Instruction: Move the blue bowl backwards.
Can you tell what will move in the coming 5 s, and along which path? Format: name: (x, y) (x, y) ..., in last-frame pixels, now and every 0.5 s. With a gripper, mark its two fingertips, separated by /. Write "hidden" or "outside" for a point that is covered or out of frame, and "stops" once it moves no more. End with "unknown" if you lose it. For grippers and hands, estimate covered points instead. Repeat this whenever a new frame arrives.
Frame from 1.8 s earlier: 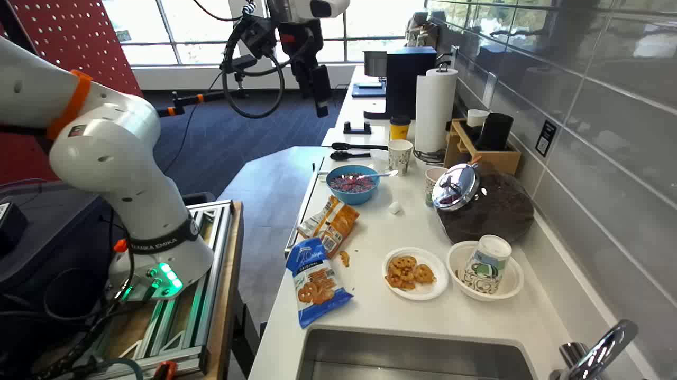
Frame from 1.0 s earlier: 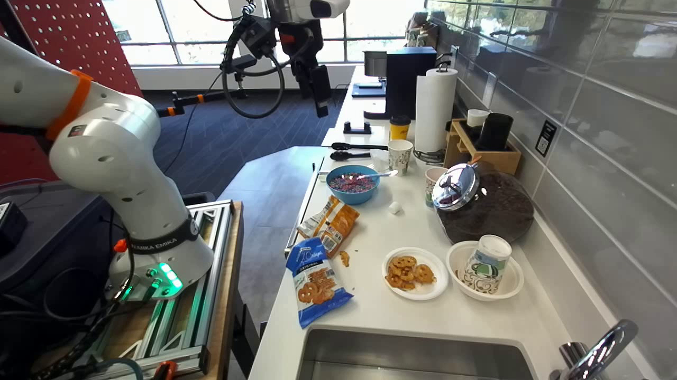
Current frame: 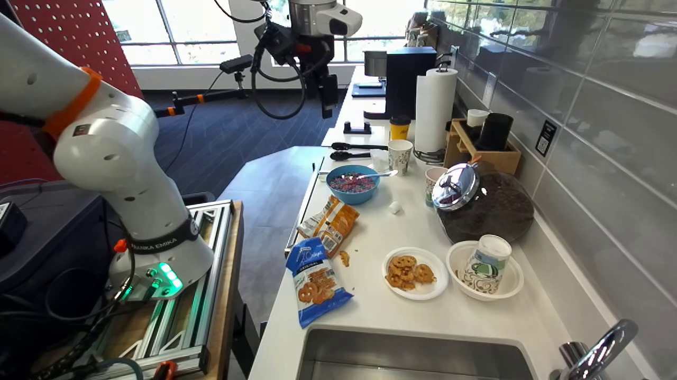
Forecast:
gripper: (327, 118)/(313, 101) (347, 132)/(338, 114) (364, 156)/(359, 136) (370, 169)/(363, 149) (368, 181)/(360, 161) (372, 195)/(362, 173) (372, 202)/(364, 184) (367, 197)/(365, 192) (363, 195)/(362, 194) (363, 193)/(363, 192) (371, 187)/(371, 186)

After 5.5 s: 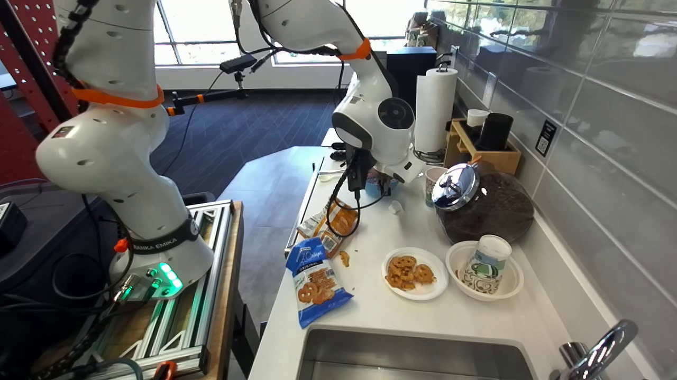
blue bowl: (373, 180) (380, 176) (385, 175) (391, 177) (397, 178) stops
metal spoon: hidden (399, 173) (403, 174) (406, 176) (408, 179) stops
gripper: (380, 189)/(380, 188) (380, 188)/(380, 187) (382, 188)/(382, 187) (385, 187)/(385, 185) (386, 186)/(387, 185) (382, 187)/(383, 186) (384, 188)/(385, 187) (374, 185)/(382, 172) (345, 189)/(349, 168) (343, 172)/(336, 156) (353, 120)/(341, 109)

